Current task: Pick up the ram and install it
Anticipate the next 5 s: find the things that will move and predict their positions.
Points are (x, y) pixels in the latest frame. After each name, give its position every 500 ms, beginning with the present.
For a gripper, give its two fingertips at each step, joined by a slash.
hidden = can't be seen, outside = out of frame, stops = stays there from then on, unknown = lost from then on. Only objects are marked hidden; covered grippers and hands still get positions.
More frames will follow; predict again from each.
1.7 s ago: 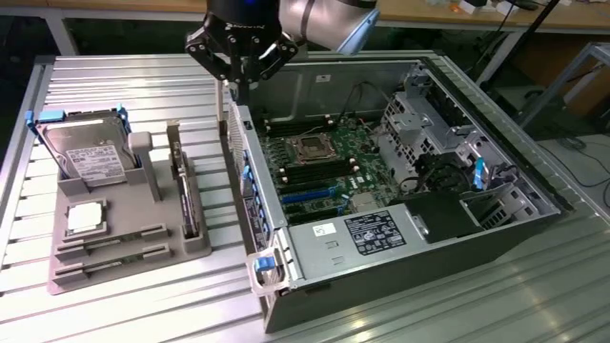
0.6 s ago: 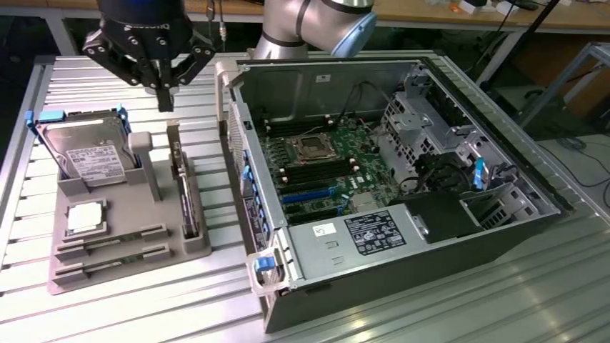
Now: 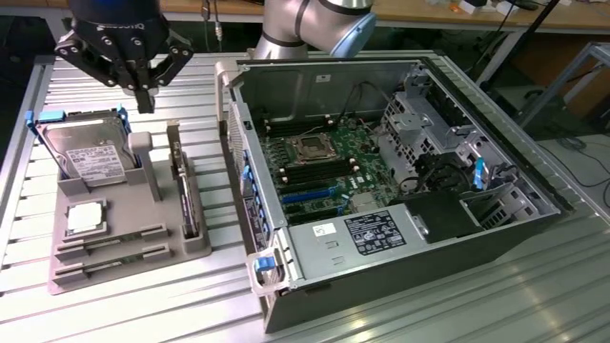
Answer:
gripper: (142, 109)/(142, 109) (101, 112)/(100, 113) (93, 113)/(92, 113) (93, 113)/(92, 113) (93, 141)/(93, 142) (95, 188)/(94, 189) (99, 205)/(98, 205) (102, 212)/(101, 213) (115, 215)/(93, 227) (116, 219)/(96, 234) (116, 222)/(99, 238)

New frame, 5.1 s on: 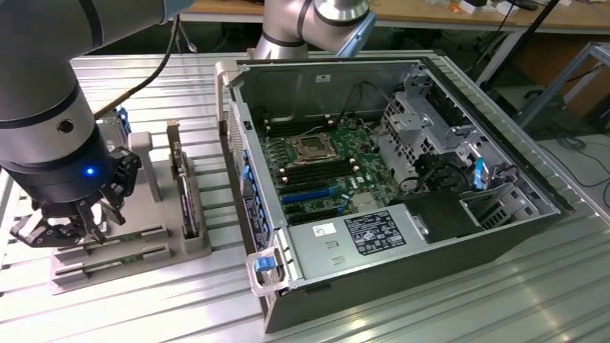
gripper: (116, 223)/(99, 239) (116, 229)/(104, 247) (117, 233)/(107, 251) (117, 239)/(111, 257) (117, 241)/(113, 260) (117, 247)/(116, 264) (115, 250)/(116, 267) (117, 254)/(118, 271) (117, 254)/(118, 272) (117, 255)/(118, 271) (117, 259)/(118, 267)

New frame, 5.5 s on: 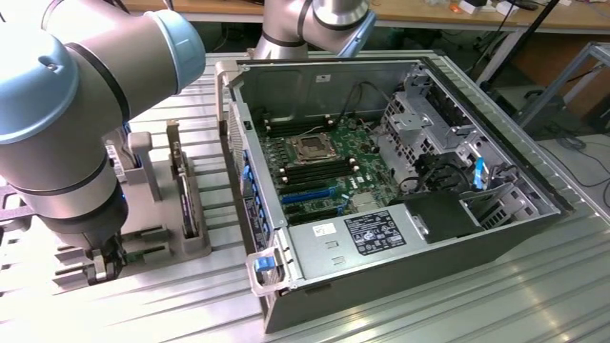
green RAM stick: (111, 262) (104, 253) (98, 245) (91, 236) (81, 219) (69, 196) (72, 182) (100, 180) (128, 178) (156, 175) (193, 171)
gripper: (117, 262)/(118, 264) (117, 261)/(117, 264) (111, 252)/(111, 254) (100, 237)/(100, 240) (91, 222)/(91, 225) (77, 201)/(77, 204) (67, 184)/(67, 187) (97, 181)/(97, 184) (135, 179)/(135, 182) (163, 176)/(164, 178) (209, 169)/(209, 172)

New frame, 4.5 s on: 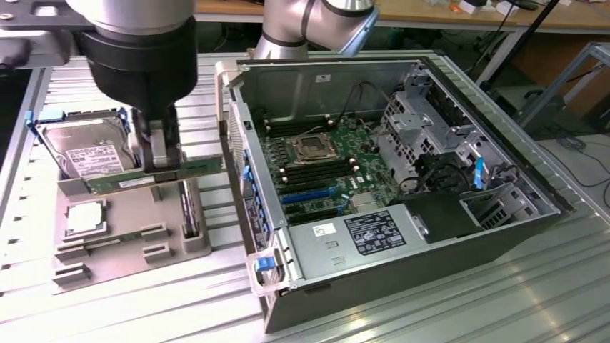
green RAM stick: (156, 175) (193, 171) (229, 166) (266, 162) (302, 157) (323, 153) (335, 149) (346, 145) (349, 141) (347, 136) (347, 131)
gripper: (163, 176)/(164, 178) (209, 169)/(209, 172) (243, 165)/(244, 167) (272, 161)/(273, 164) (303, 158)/(304, 160) (332, 155)/(333, 157) (348, 146)/(350, 148) (351, 146)/(352, 148) (350, 143)/(351, 145) (349, 136)/(350, 138) (349, 131)/(350, 133)

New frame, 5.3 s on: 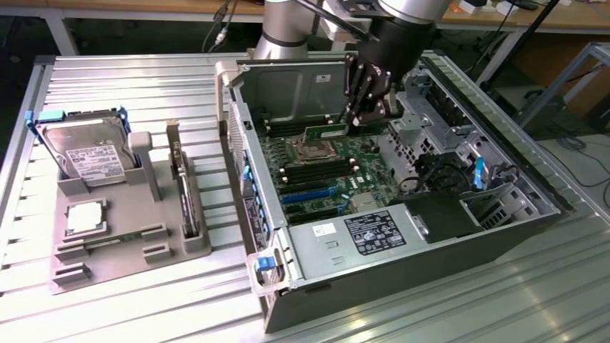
green RAM stick: (347, 129) (347, 127) (347, 127) (347, 127) (341, 134) (337, 141) (337, 146) (336, 147) (333, 147) (328, 149) (327, 157)
gripper: (349, 128)/(350, 130) (349, 128)/(350, 130) (349, 128)/(350, 130) (349, 128)/(350, 130) (344, 135)/(345, 137) (340, 144)/(340, 146) (338, 149)/(339, 151) (342, 149)/(342, 151) (331, 144)/(332, 146) (329, 149)/(330, 150) (329, 160)/(330, 162)

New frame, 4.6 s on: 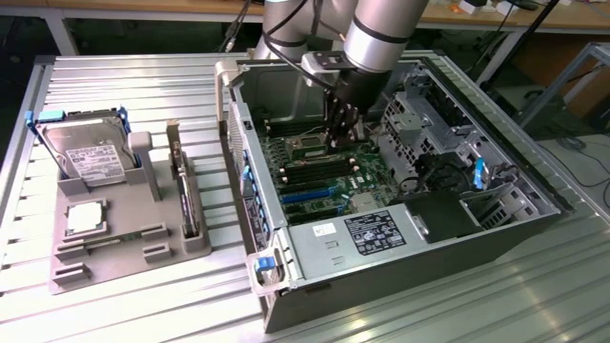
green RAM stick: (328, 150) (327, 158) (327, 164) (328, 167) stops
gripper: (329, 151)/(330, 152) (329, 161)/(330, 163) stops

